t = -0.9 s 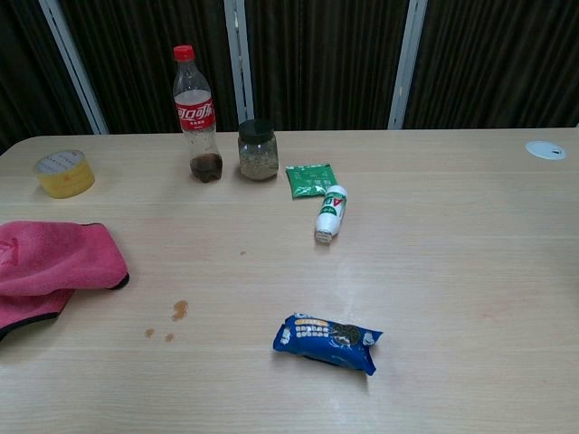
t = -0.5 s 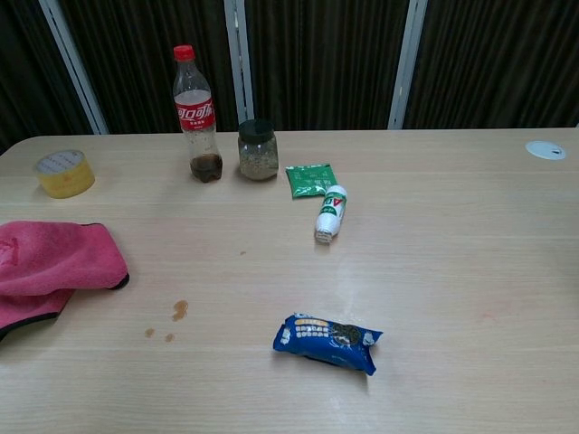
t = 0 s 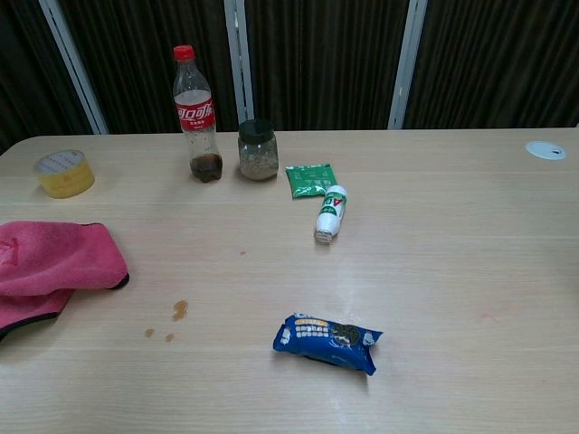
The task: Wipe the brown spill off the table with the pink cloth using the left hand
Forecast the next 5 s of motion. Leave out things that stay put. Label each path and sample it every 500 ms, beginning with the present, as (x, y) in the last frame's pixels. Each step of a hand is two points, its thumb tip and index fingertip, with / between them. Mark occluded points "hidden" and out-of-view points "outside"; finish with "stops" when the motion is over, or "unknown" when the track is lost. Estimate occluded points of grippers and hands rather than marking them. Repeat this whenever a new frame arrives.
pink cloth with black trim: (49, 268) (49, 268) (49, 268) (49, 268) (50, 269) (50, 269) (50, 269) (50, 272) (66, 277) (130, 278) (193, 307)
left robot hand: outside outside (0, 286)/(21, 193) (6, 296)/(33, 205) (5, 303)/(35, 212) (10, 309)/(40, 218) (16, 298)/(42, 212) (15, 290)/(21, 249) (46, 273)/(45, 247) (123, 267)/(120, 242) (186, 301)/(184, 272)

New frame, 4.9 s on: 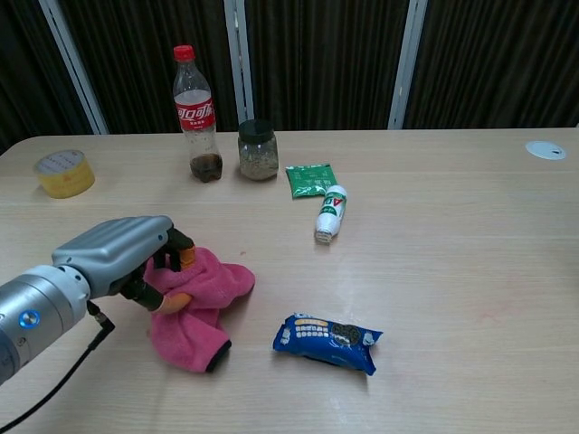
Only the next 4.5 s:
pink cloth with black trim: (194, 306) (185, 312) (118, 286) (130, 232) (208, 254) (182, 274) (121, 256) (83, 248) (82, 253) (82, 253)
left robot hand: (191, 297)/(188, 269) (168, 317)/(169, 287) (89, 282)/(89, 256) (112, 216)/(107, 191) (192, 235)/(188, 208) (154, 260)/(151, 235) (94, 242)/(95, 212) (43, 231)/(50, 175) (20, 231)/(34, 141) outside

